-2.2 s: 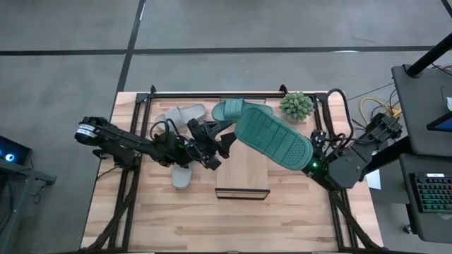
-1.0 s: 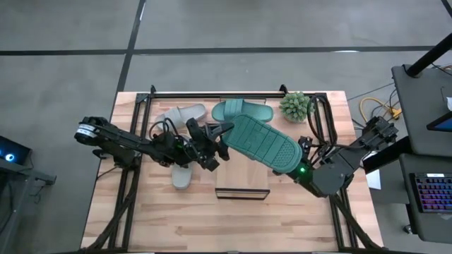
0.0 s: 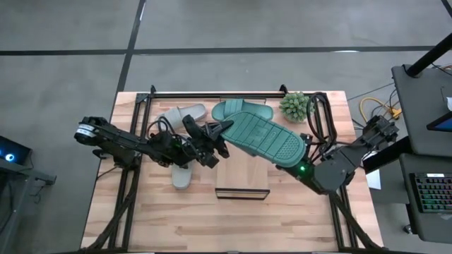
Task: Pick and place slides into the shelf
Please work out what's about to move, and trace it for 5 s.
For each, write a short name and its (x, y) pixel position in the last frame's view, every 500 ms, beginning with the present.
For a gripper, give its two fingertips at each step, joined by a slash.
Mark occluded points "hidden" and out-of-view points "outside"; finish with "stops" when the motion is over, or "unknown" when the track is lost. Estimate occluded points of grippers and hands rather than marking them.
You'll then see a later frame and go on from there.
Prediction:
teal slide sandal: (263, 139) (261, 132) (257, 122) (245, 105) (233, 97) (231, 105) (233, 116) (238, 127) (241, 132) (242, 139) (244, 139)
robot's left gripper: (233, 120)/(234, 121) (232, 117)/(232, 118) (226, 111)/(227, 112) (207, 96)/(208, 97) (196, 91)/(197, 92) (198, 98)/(199, 99) (207, 113)/(208, 114) (215, 125)/(215, 126) (218, 136)/(218, 137) (218, 141)/(218, 142) (219, 149)/(219, 150)
robot's right gripper: (259, 139)/(259, 139) (262, 136)/(262, 136) (265, 132)/(266, 134) (272, 129)/(273, 129) (275, 130)/(277, 128) (287, 119)/(289, 115) (299, 108)/(301, 103) (300, 107)/(304, 101) (295, 117)/(300, 108) (289, 139)/(292, 125) (281, 147)/(285, 131)

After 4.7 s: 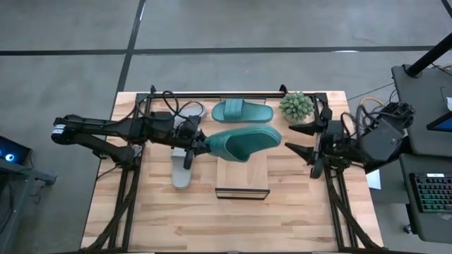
teal slide sandal: (243, 143) (245, 136) (247, 130) (249, 124) (250, 125) (251, 124) (251, 124) (252, 125) (255, 126) (260, 127) (267, 125)
robot's left gripper: (219, 145)/(218, 146) (219, 148)/(219, 149) (220, 134)/(221, 134) (224, 133)/(225, 134) (227, 134)/(227, 135) (227, 133)/(227, 134) (227, 133)/(228, 134) (228, 133)/(228, 134) (228, 129)/(230, 133) stops
robot's right gripper: (284, 143)/(288, 128) (283, 143)/(288, 127) (282, 160)/(282, 143) (265, 170)/(265, 155) (252, 158)/(254, 144) (246, 153)/(248, 140) (245, 149)/(247, 140) (246, 144)/(246, 144) (246, 145)/(246, 145) (253, 140)/(253, 140) (262, 135)/(262, 135)

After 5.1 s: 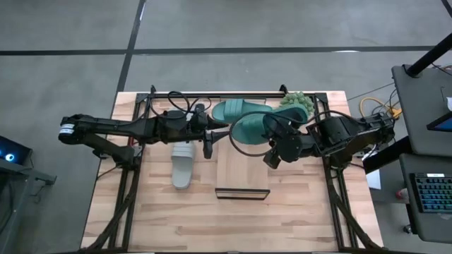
teal slide sandal: (269, 124) (273, 126) (278, 123) (281, 121) (275, 122) (254, 135) (236, 138) (237, 138) stops
robot's left gripper: (228, 125)/(229, 131) (202, 98)/(205, 104) (178, 93)/(181, 99) (170, 99)/(173, 105) (170, 104)/(172, 110) (162, 104)/(165, 110) (157, 101)/(160, 107) stops
robot's right gripper: (263, 135)/(263, 135) (266, 135)/(266, 135) (270, 127)/(270, 127) (271, 123)/(271, 123) (267, 127)/(267, 127) (247, 136)/(247, 136) (232, 138)/(232, 138) (233, 140)/(233, 140) (231, 138)/(231, 138) (232, 135)/(232, 135) (231, 133)/(231, 133)

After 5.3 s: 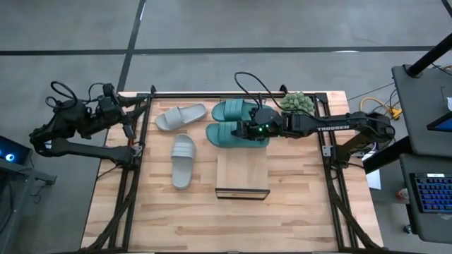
robot's right gripper: (231, 132)/(231, 132) (232, 130)/(233, 130) (236, 130)/(236, 130) (234, 128)/(234, 128) (233, 130)/(233, 130) (234, 131)/(234, 131) (234, 131)/(234, 131) (233, 131)/(237, 131) (231, 129)/(236, 131) (235, 130)/(241, 130) (237, 128)/(243, 129)

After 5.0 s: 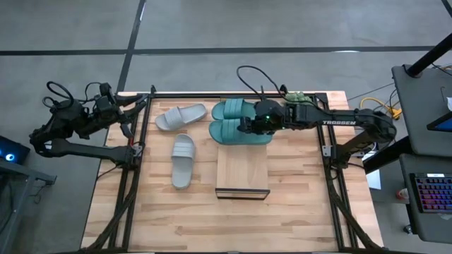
robot's left gripper: (152, 98)/(155, 104) (152, 98)/(155, 104) (152, 99)/(155, 105) (156, 105)/(158, 111) (168, 107)/(170, 113) (167, 100)/(172, 110) (153, 88)/(162, 95) (160, 99)/(166, 108) (171, 123)/(176, 135) (176, 134)/(179, 147) (179, 141)/(179, 155)
robot's right gripper: (237, 128)/(243, 129) (244, 123)/(249, 122) (244, 126)/(246, 121) (242, 129)/(242, 128) (241, 131)/(241, 131) (243, 134)/(243, 134) stops

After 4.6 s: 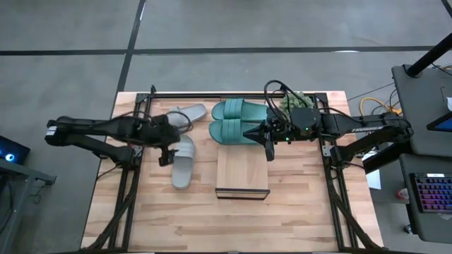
light gray slide sandal: (183, 161) (183, 161) (183, 161) (183, 161) (183, 161) (183, 165) (177, 162) (168, 163) (164, 162) (158, 159) (150, 153)
robot's left gripper: (176, 136)/(178, 149) (179, 146)/(178, 159) (176, 146)/(177, 159) (179, 148)/(181, 159) (179, 151)/(180, 155) (179, 154)/(179, 154) (172, 149)/(172, 149) (165, 148)/(165, 148) (163, 148)/(163, 148) (161, 144)/(161, 144) (159, 140)/(159, 140)
robot's right gripper: (243, 134)/(243, 134) (244, 136)/(244, 136) (249, 133)/(249, 133) (252, 131)/(252, 131) stops

